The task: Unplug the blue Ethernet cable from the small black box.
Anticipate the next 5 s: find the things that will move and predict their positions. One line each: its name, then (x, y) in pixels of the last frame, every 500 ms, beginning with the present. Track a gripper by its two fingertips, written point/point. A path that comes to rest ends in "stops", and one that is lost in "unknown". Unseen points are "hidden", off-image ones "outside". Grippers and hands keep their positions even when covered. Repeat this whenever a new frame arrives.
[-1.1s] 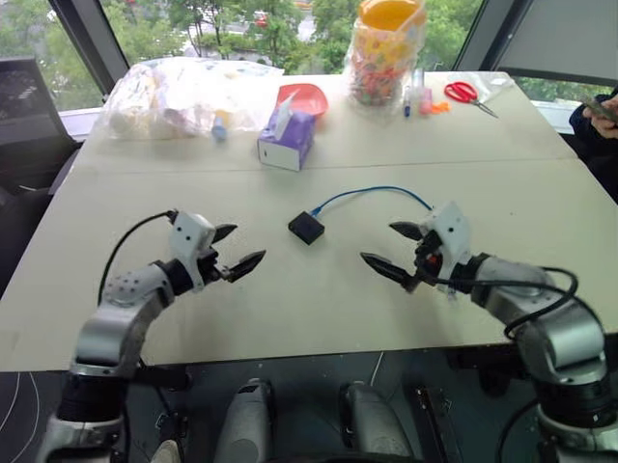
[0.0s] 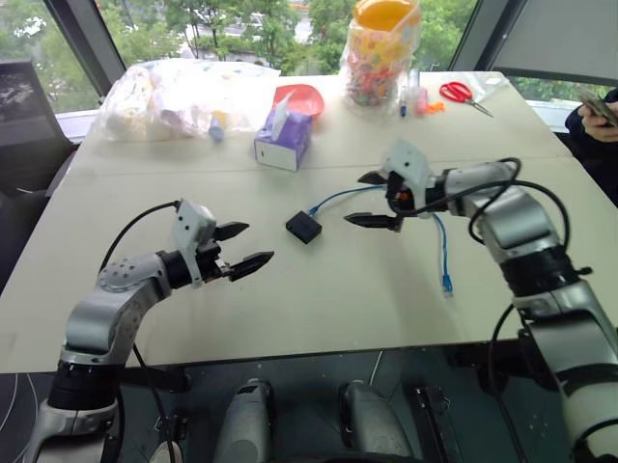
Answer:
small black box: (305, 228) (300, 229) (285, 234) (288, 224) (293, 207) (279, 208) (276, 215) (275, 223) (274, 233) stops
blue Ethernet cable: (411, 197) (407, 198) (398, 202) (402, 205) (407, 204) (400, 203) (398, 205) (398, 214) (398, 225) (398, 230) (401, 233)
left gripper: (249, 225)/(274, 252) (245, 225)/(273, 251) (242, 224)/(271, 250) (238, 215)/(267, 239) (243, 202)/(269, 225) (267, 200)/(283, 222) (273, 211)/(279, 222) (272, 218)/(276, 230) (269, 226)/(273, 239) stops
right gripper: (357, 180)/(343, 218) (326, 199)/(316, 225) (304, 216)/(298, 230) (308, 215)/(305, 219) (318, 198)/(317, 203) (309, 191)/(309, 198) (306, 196)/(305, 202) (306, 201)/(303, 216) (305, 207)/(301, 233) (301, 219)/(298, 236) (300, 221)/(297, 236)

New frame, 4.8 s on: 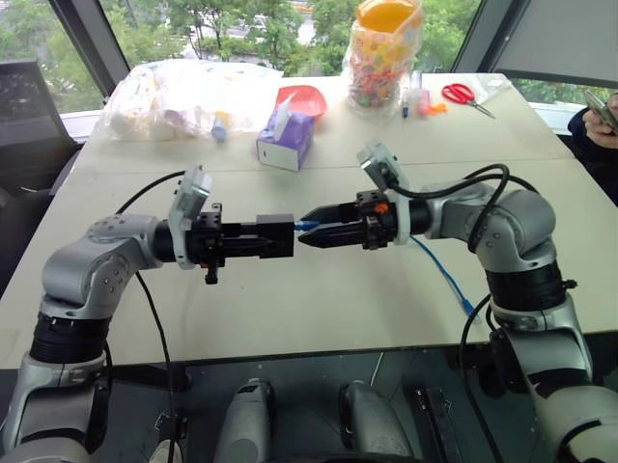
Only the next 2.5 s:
small black box: (275, 235) (275, 236) (270, 243) (251, 259) (268, 232) (295, 226)
blue Ethernet cable: (400, 231) (403, 236) (402, 240) (432, 248) (436, 230) (454, 226)
left gripper: (270, 229)/(273, 242) (270, 230)/(273, 243) (265, 236)/(268, 250) (246, 253)/(248, 266) (264, 226)/(268, 238) (290, 222)/(298, 231)
right gripper: (300, 219)/(297, 238) (300, 225)/(297, 233) (297, 230)/(294, 238) (344, 223)/(343, 229) (342, 201)/(341, 205) (386, 177)/(356, 192)

